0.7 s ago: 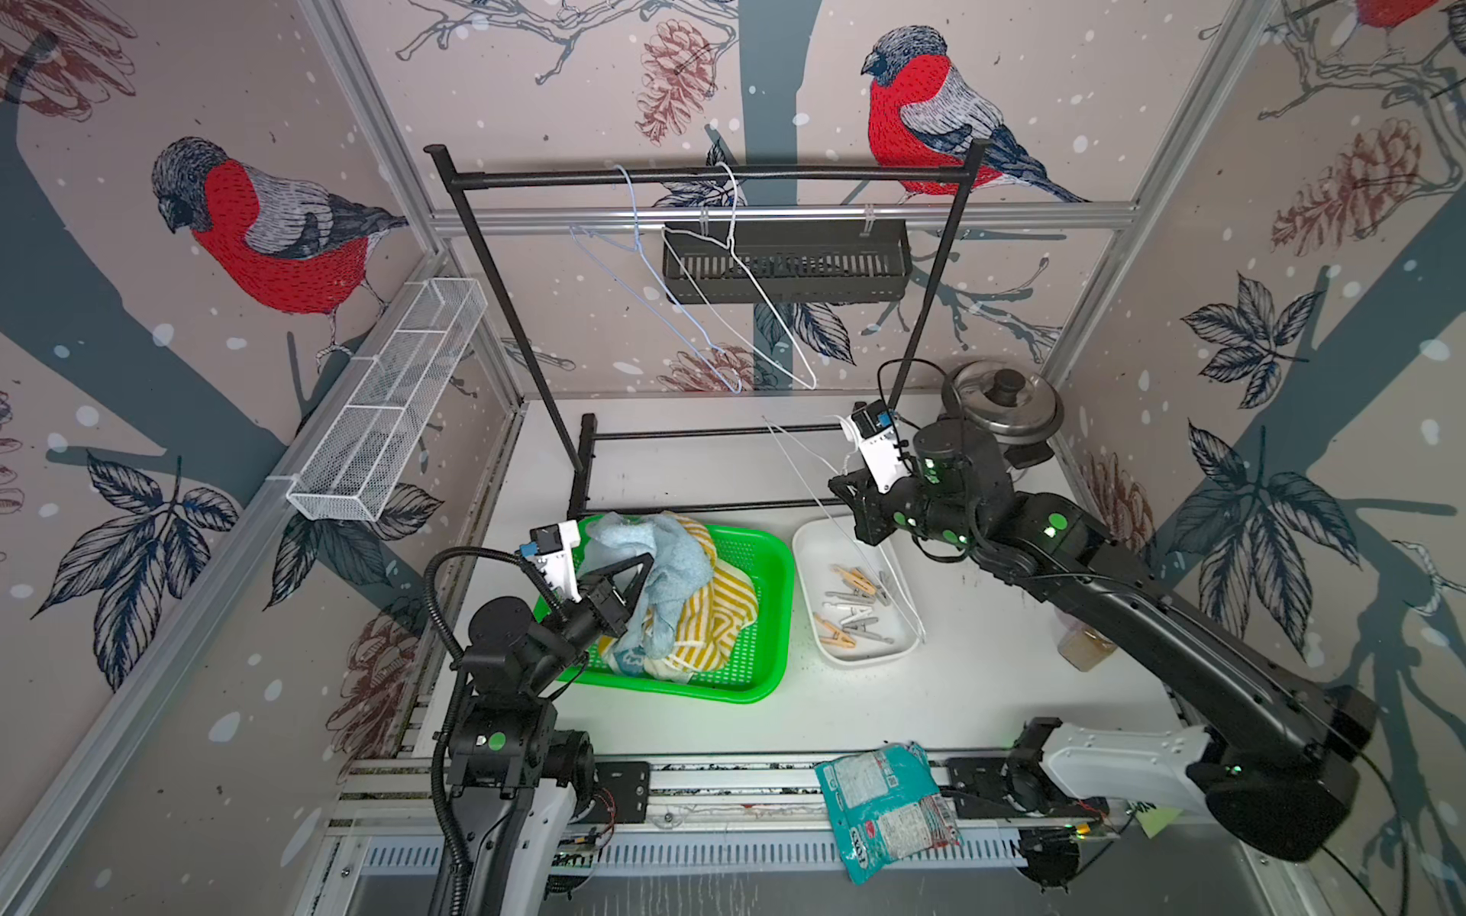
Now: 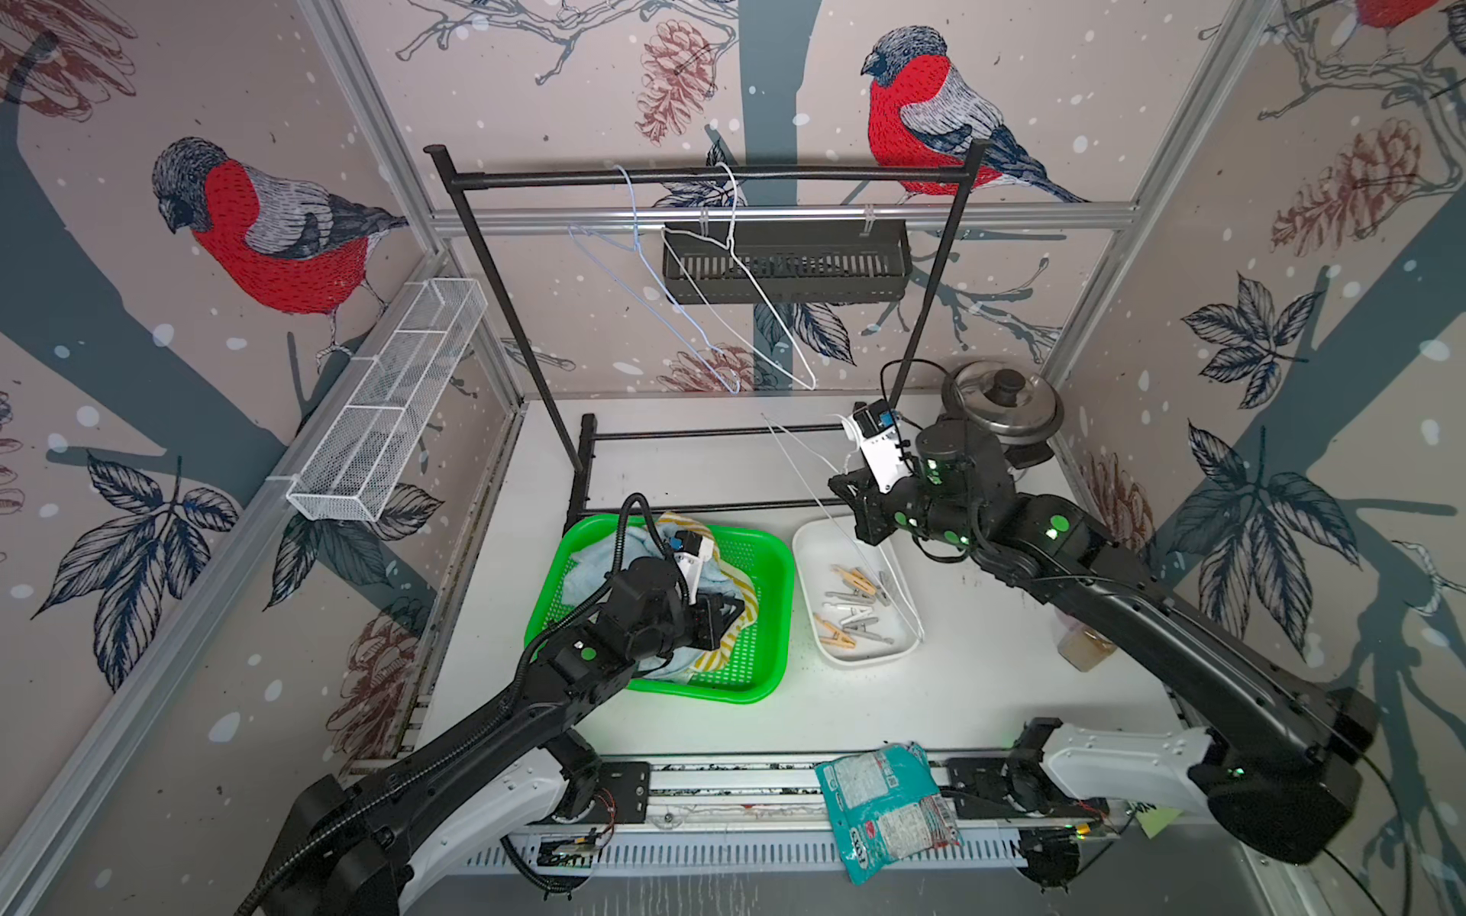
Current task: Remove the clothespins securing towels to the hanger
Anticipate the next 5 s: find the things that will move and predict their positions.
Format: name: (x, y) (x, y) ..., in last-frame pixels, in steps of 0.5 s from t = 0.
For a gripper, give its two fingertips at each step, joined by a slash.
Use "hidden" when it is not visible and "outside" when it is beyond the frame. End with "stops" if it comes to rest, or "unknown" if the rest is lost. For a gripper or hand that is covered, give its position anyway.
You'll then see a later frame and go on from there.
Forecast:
white wire hanger: (847, 522) (857, 522) (867, 522) (874, 522) (877, 522) (888, 478) (903, 470) (920, 509) (923, 525) (910, 512) (911, 479)
light blue towel: (644, 600) (649, 604) (654, 607) (661, 610) (671, 611) stops
robot's left gripper: (742, 605)/(743, 606) (751, 618)/(752, 618) (739, 576)/(771, 582) (724, 544)/(770, 562) (702, 557)/(756, 575) (687, 518)/(744, 540) (756, 429)/(790, 471) (857, 410)/(867, 463) (882, 457)/(882, 460) (860, 451)/(861, 454) (843, 421)/(853, 462)
robot's right gripper: (831, 483)/(833, 482) (834, 484)/(836, 483) (845, 483)/(846, 482) (863, 480)/(865, 479) (865, 480)/(867, 479) (881, 426)/(883, 425) (894, 425)/(895, 424) (903, 475)/(904, 474) (890, 493)/(892, 492) (894, 519)/(907, 507) (928, 520)/(929, 519)

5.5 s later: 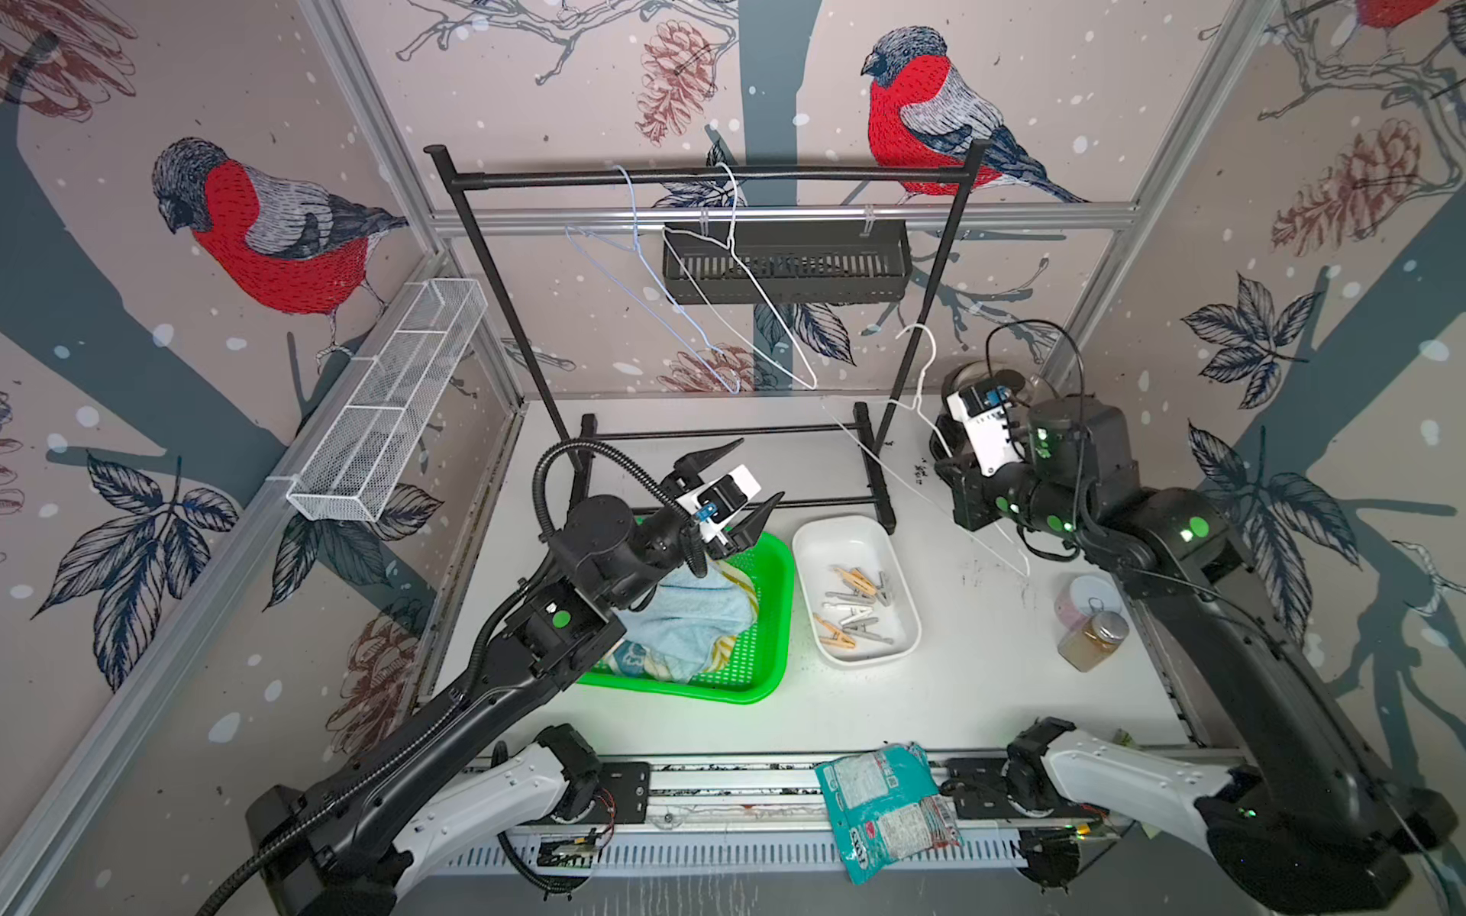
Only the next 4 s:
white wire hanger: (916, 442) (876, 335) (841, 267) (827, 271) stops
robot's left gripper: (742, 440)/(780, 489) (660, 490)/(711, 518) (645, 498)/(698, 523) (648, 499)/(700, 525) (644, 495)/(699, 520) (534, 496)/(610, 487) (479, 539)/(544, 510) (517, 535)/(576, 512) (556, 527)/(612, 517)
robot's right gripper: (936, 468)/(938, 467) (892, 326)/(894, 325) (857, 283)/(859, 282) (838, 290)/(839, 289) (837, 300)/(873, 288) (922, 390)/(988, 370) (998, 516)/(1066, 529) (987, 518)/(1048, 533) (977, 501)/(1036, 513)

